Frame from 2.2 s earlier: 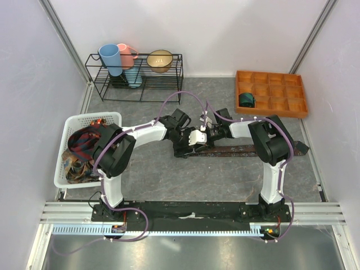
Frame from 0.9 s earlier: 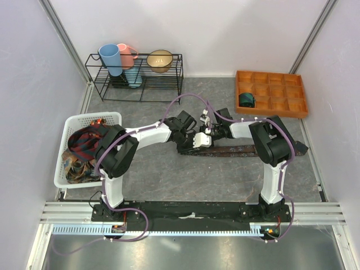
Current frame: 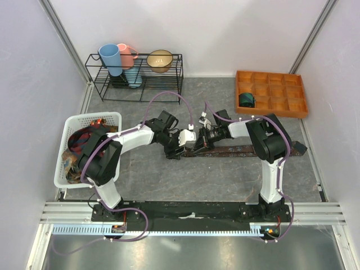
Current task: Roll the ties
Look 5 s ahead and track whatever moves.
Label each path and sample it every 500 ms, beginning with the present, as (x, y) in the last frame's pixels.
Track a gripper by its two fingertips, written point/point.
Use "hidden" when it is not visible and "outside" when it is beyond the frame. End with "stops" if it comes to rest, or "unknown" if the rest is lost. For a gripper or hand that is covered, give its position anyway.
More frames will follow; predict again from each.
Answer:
robot's left gripper: (179, 148)/(180, 158) (183, 148)/(183, 157) (189, 150)/(189, 154) (191, 149)/(191, 155) (188, 149)/(188, 158) (191, 146)/(191, 155) (193, 149)/(193, 155) (193, 150)/(192, 155) stops
robot's right gripper: (192, 153)/(192, 153) (193, 153)/(193, 153) (194, 153)/(194, 153) (194, 153)/(194, 153) (194, 153)/(194, 153) (194, 153)/(194, 153) (195, 153)/(195, 153) (195, 152)/(195, 152) (196, 145)/(198, 147) (193, 148)/(195, 150) (192, 150)/(192, 150)

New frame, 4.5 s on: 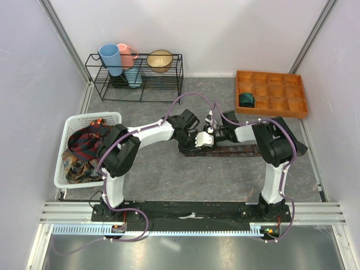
robot's left gripper: (191, 150)/(191, 155) (191, 150)/(191, 154) (191, 149)/(191, 156) (192, 147)/(192, 157) (194, 148)/(194, 156) (196, 149)/(196, 155) (195, 149)/(195, 155) (195, 149)/(195, 155) (195, 150)/(195, 155) (194, 145)/(194, 157) (198, 140)/(199, 156)
robot's right gripper: (193, 149)/(194, 150) (192, 150)/(192, 150) (196, 151)/(196, 151) (199, 152)/(199, 152) (200, 152)/(200, 152) (200, 152)/(200, 152) (203, 150)/(205, 151) (204, 145)/(207, 147) (199, 148)/(201, 149) (202, 150)/(202, 150) (203, 150)/(203, 150)

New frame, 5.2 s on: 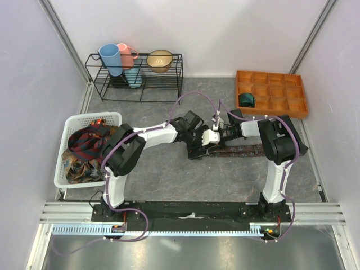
robot's left gripper: (201, 142)/(201, 158) (202, 150)/(202, 153) (199, 146)/(199, 155) (198, 149)/(199, 151) stops
robot's right gripper: (203, 150)/(203, 150) (203, 149)/(203, 149) (201, 148)/(201, 148) (206, 146)/(208, 147) (226, 147)/(231, 139) (232, 156)/(232, 142) (232, 154)/(232, 149) (236, 151)/(240, 140) (213, 145)/(217, 147) (202, 145)/(205, 147) (200, 144)/(202, 146)

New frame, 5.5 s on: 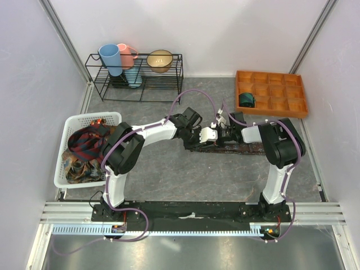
robot's left gripper: (197, 147)/(197, 149) (187, 139)/(189, 149) (193, 142)/(194, 151) (196, 145)/(196, 149) (200, 145)/(200, 150) (199, 145)/(200, 154) (201, 146)/(202, 151) (198, 146)/(198, 151) (197, 146)/(198, 151) (197, 146)/(197, 151) (195, 143)/(196, 152)
robot's right gripper: (201, 147)/(201, 147) (202, 148)/(202, 148) (202, 148)/(202, 148) (202, 148)/(202, 148) (203, 148)/(203, 148) (203, 149)/(203, 149) (204, 149)/(204, 149) (208, 145)/(210, 146) (200, 143)/(203, 146) (199, 146)/(200, 147) (202, 147)/(202, 147)

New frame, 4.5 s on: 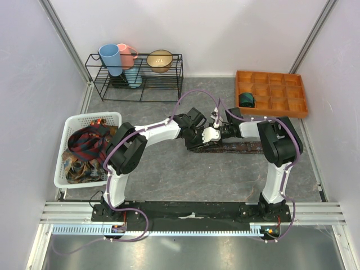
robot's left gripper: (197, 146)/(197, 151) (195, 143)/(196, 152) (196, 141)/(198, 152) (205, 143)/(207, 152) (205, 146)/(206, 150) (201, 145)/(202, 148) (199, 145)/(200, 149) (199, 145)/(200, 149) (199, 145)/(199, 149) (198, 143)/(199, 151) (201, 142)/(203, 151)
robot's right gripper: (199, 146)/(200, 147) (202, 147)/(202, 147) (209, 149)/(209, 149) (209, 149)/(209, 149) (208, 148)/(209, 149) (205, 145)/(209, 147) (201, 144)/(204, 146) (201, 144)/(202, 144) (199, 141)/(201, 144) (201, 143)/(201, 143) (209, 146)/(209, 146)

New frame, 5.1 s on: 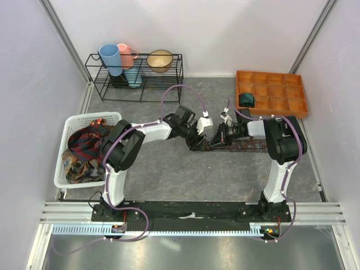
robot's right gripper: (209, 146)/(209, 146) (209, 146)/(209, 146) (209, 146)/(209, 146) (208, 141)/(212, 143) (201, 144)/(204, 145) (204, 145)/(204, 145) (210, 147)/(210, 147) (211, 147)/(211, 147) (218, 144)/(219, 145) (218, 148)/(219, 148) (216, 147)/(219, 149)

